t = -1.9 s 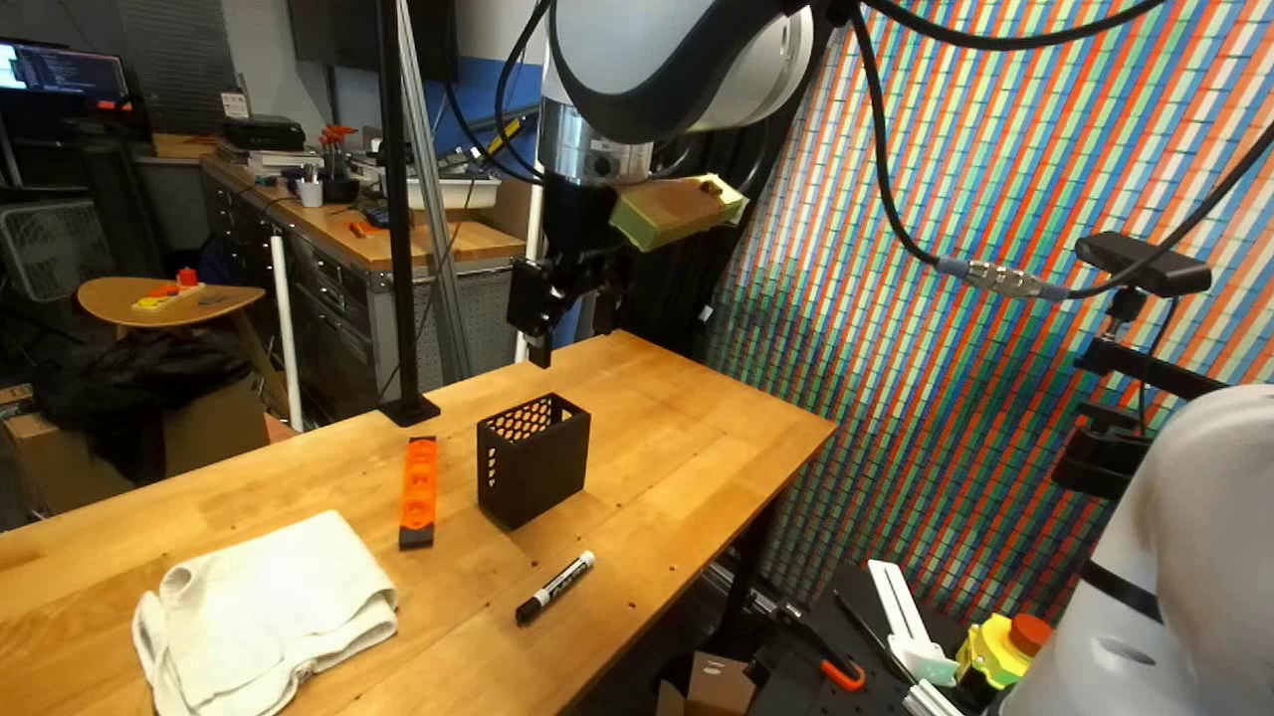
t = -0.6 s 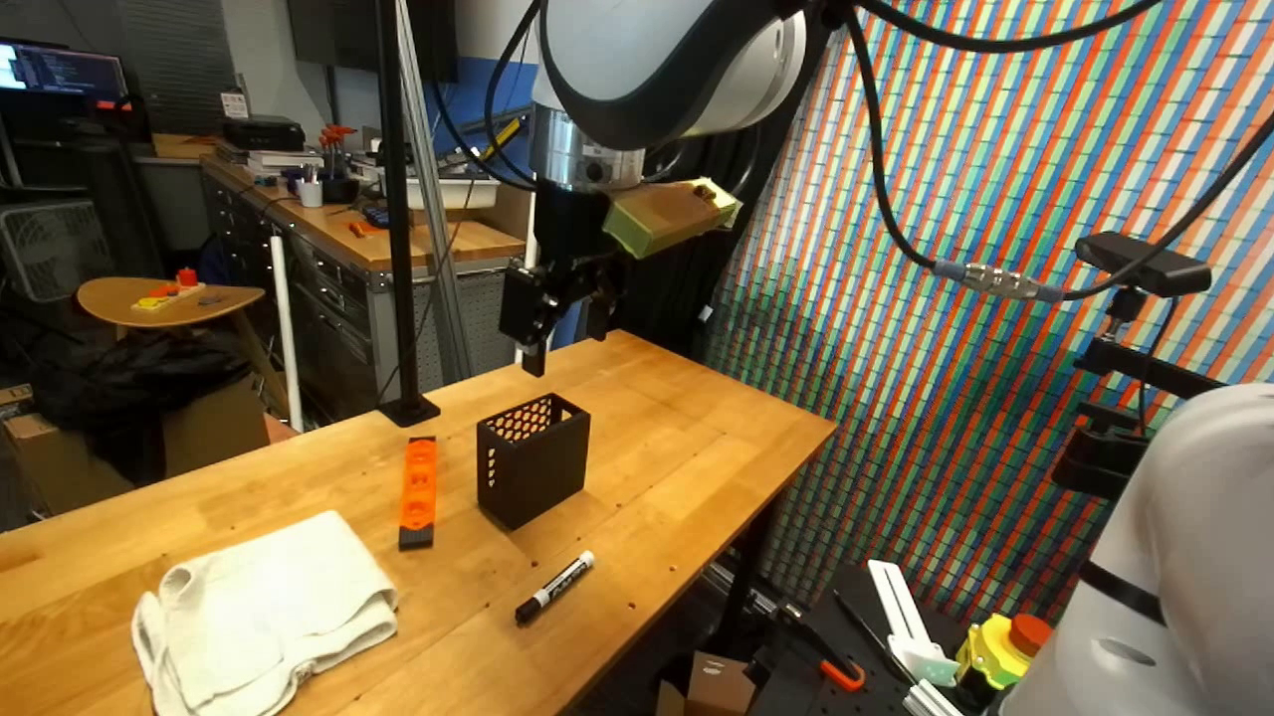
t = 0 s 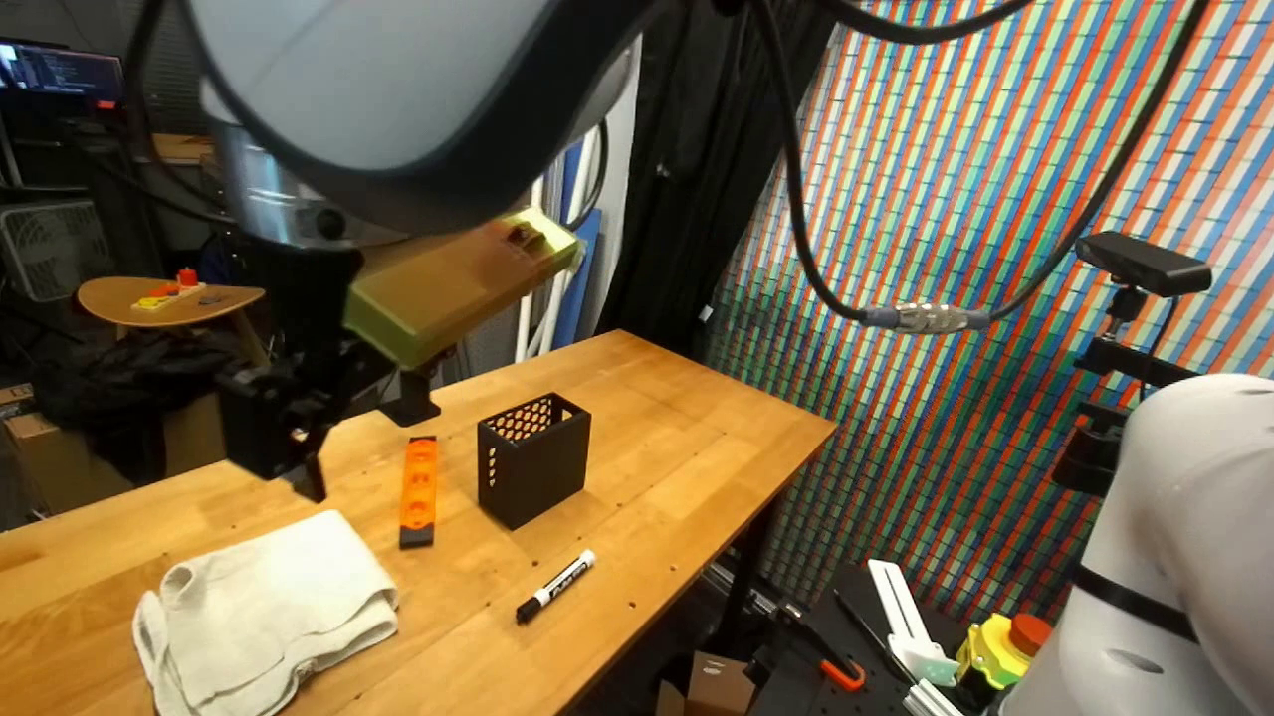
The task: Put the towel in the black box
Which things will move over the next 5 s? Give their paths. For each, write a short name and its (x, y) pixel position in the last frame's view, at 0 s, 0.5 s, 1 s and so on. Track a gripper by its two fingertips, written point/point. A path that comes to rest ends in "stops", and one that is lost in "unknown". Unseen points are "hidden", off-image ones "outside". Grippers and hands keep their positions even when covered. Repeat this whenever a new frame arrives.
white towel: (265, 615) (265, 615) (265, 615) (265, 615) (265, 615) (264, 622) (242, 644) (187, 634) (189, 538) (326, 438) (470, 395)
gripper: (419, 410)/(326, 482) (227, 435)/(105, 534) (160, 443)/(64, 529) (212, 496)/(150, 574) (248, 557)/(198, 635) (270, 597)/(230, 673) (248, 654)/(228, 689) (155, 630)/(147, 640) (173, 482)/(164, 489) (317, 370)/(311, 375) (482, 362)/(478, 366)

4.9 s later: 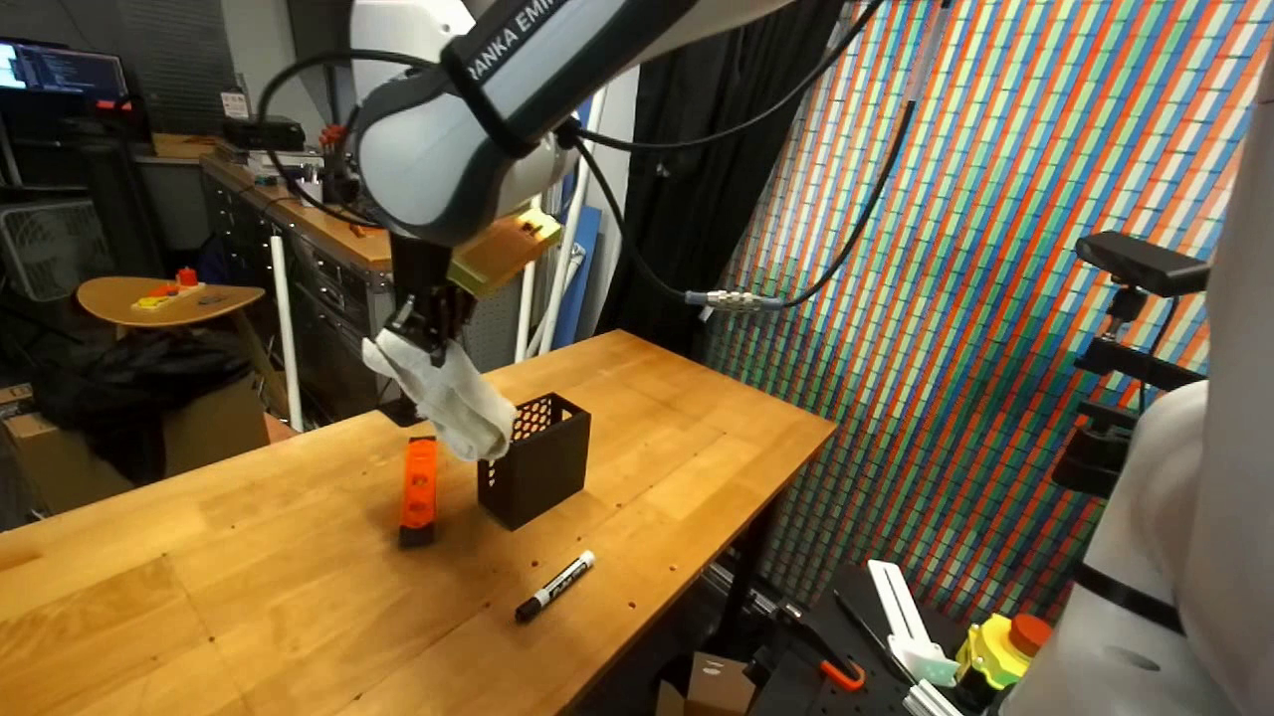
white towel: (448, 396) (530, 392) (543, 417) (546, 427) (529, 434) (510, 440) (506, 437) (504, 436) (504, 437) stops
black perforated box: (534, 459) (534, 459) (533, 459) (530, 461) (519, 471) (500, 483) stops
gripper: (447, 360)/(442, 364) (535, 361)/(532, 365) (533, 400)/(529, 404) (529, 436)/(526, 441) (512, 456)/(508, 460) (494, 470)/(490, 474) (498, 425)/(477, 444) (500, 376)/(471, 404) (501, 385)/(496, 390) (501, 414)/(500, 414) (494, 452)/(494, 453)

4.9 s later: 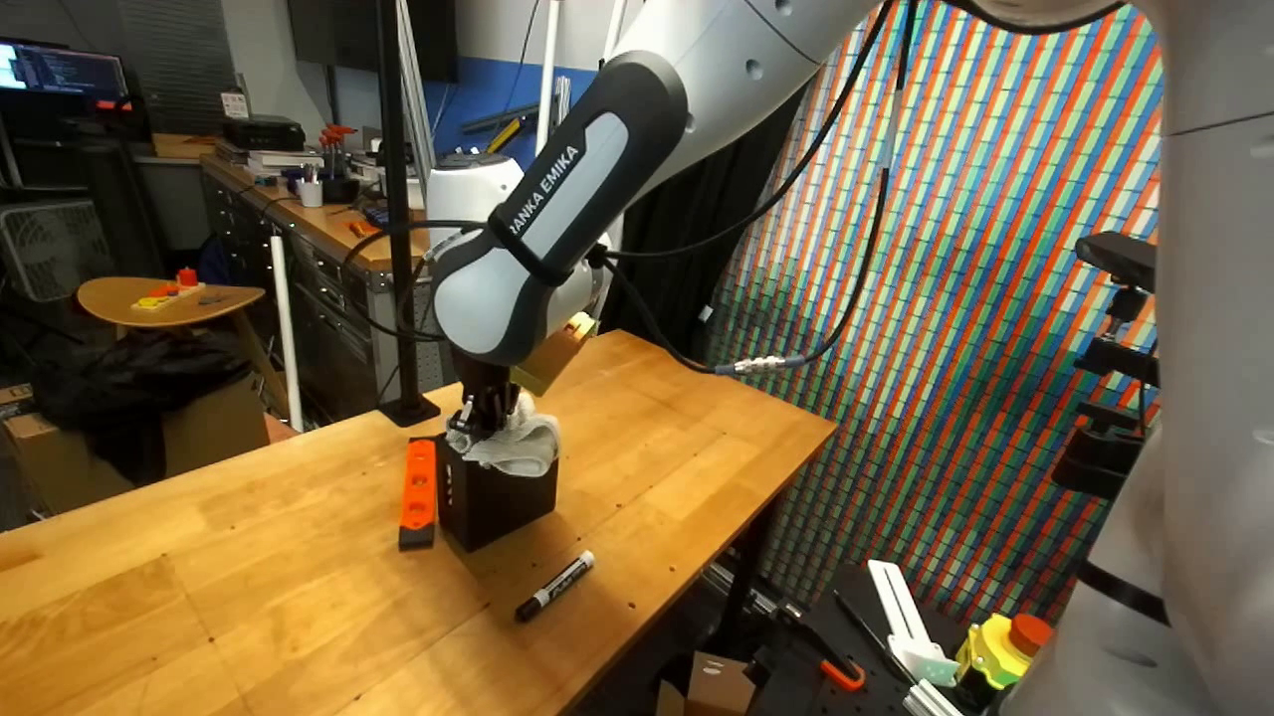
white towel: (504, 442) (487, 474) (476, 485) stops
black perforated box: (498, 479) (485, 496) (474, 507) stops
gripper: (495, 448)/(495, 448) (487, 494)/(487, 495) (471, 510)/(471, 510) (466, 486)/(466, 487) (478, 419)/(477, 420) (524, 397)/(524, 398) (546, 416)/(545, 417) (531, 438)/(531, 439) (512, 449)/(511, 450) (494, 448)/(494, 448) (481, 452)/(480, 452)

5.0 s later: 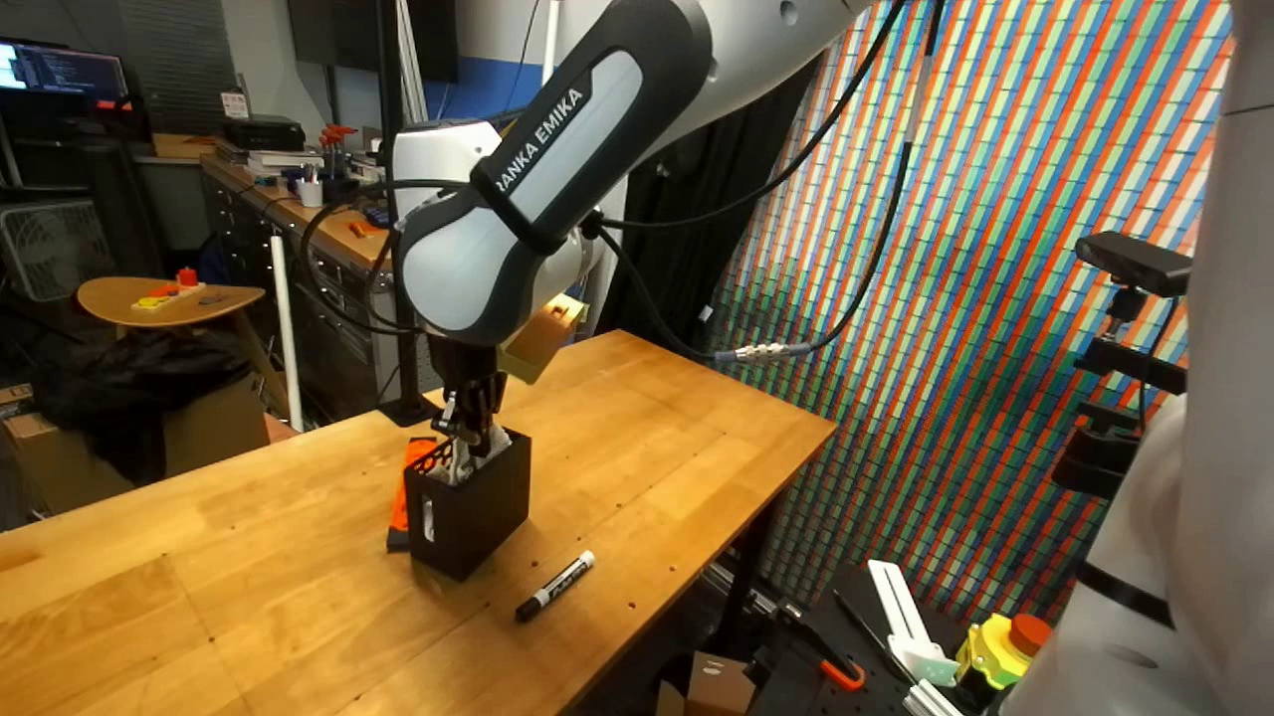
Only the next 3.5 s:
white towel: (468, 483) (465, 491) (450, 515) stops
black perforated box: (468, 499) (467, 500) (450, 517) stops
gripper: (481, 452)/(480, 452) (471, 476)/(471, 477) (458, 516)/(458, 517) (453, 528)/(453, 529) (456, 512)/(456, 513) (481, 477)/(481, 477) (500, 428)/(500, 428) (509, 379)/(501, 384)

